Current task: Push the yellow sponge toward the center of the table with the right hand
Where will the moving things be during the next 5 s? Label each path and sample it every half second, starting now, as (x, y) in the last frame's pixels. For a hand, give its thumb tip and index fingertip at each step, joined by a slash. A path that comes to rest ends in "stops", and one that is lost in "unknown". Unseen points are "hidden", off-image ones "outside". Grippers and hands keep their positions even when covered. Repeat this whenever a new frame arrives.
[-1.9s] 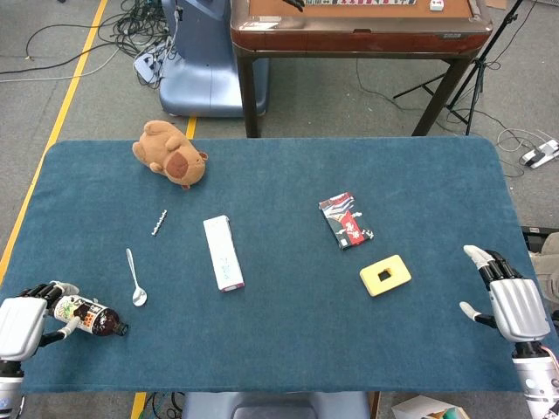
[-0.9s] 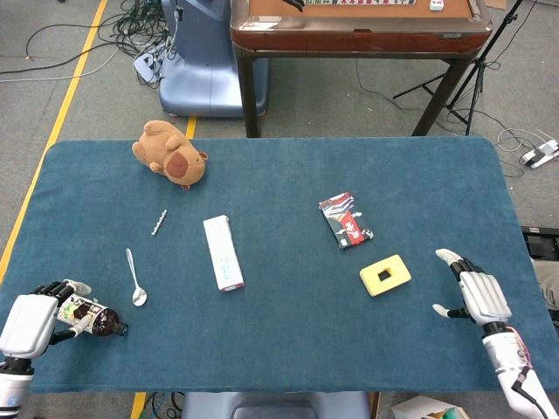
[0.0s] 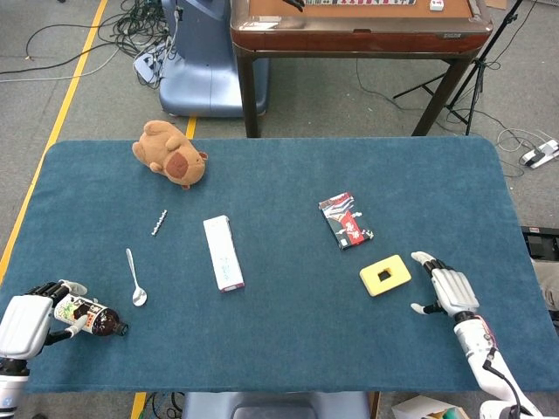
yellow sponge: (385, 275) (385, 275) (378, 278) (364, 285) (348, 293) (336, 299) (336, 299) (336, 299) (336, 299) (334, 297) (329, 292)
left robot hand: (86, 317)/(86, 292) (86, 317)/(86, 292) (86, 316)/(86, 291) (85, 316)/(85, 291) (85, 316)/(84, 290) (84, 315)/(83, 290) (84, 315)/(84, 290) (84, 315)/(84, 290) (81, 314)/(80, 290) (78, 314)/(77, 289) (76, 313)/(75, 288)
right robot hand: (411, 305)/(412, 254) (400, 312)/(399, 262) (392, 318)/(390, 267) (383, 326)/(376, 274) (370, 332)/(361, 279) (360, 336)/(348, 284) (372, 322)/(360, 271) (363, 312)/(342, 261) (348, 316)/(322, 269) (341, 312)/(315, 263) (334, 306)/(310, 256)

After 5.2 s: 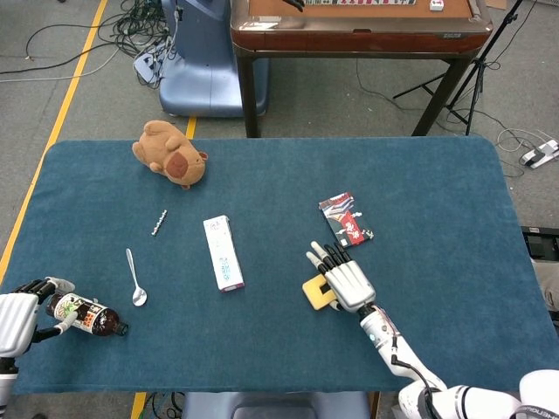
yellow sponge: (327, 288) (322, 280) (318, 268) (314, 265) (310, 264) (308, 264) (308, 264) (308, 264) (307, 264) (301, 260) (293, 253)
right robot hand: (331, 303)/(307, 253) (323, 295)/(302, 245) (319, 283)/(300, 234) (312, 279)/(293, 230) (300, 280)/(280, 231) (305, 280)/(281, 231) (330, 276)/(304, 226) (338, 276)/(316, 228) (330, 276)/(307, 229) (322, 271)/(300, 223) (314, 264)/(294, 215)

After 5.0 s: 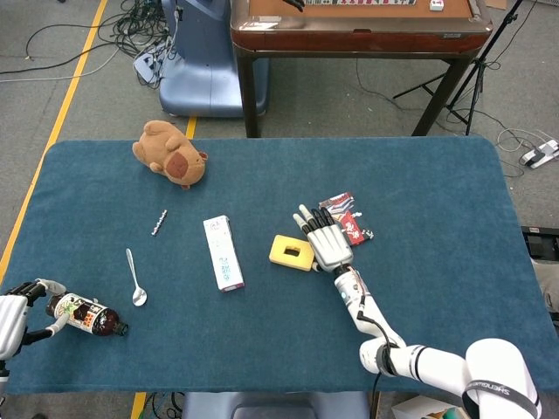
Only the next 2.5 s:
yellow sponge: (293, 253) (288, 249) (287, 244) stops
right robot hand: (314, 264)/(294, 215) (310, 259)/(292, 209) (310, 251)/(293, 202) (310, 244)/(295, 194) (321, 246)/(306, 196) (374, 258)/(361, 201)

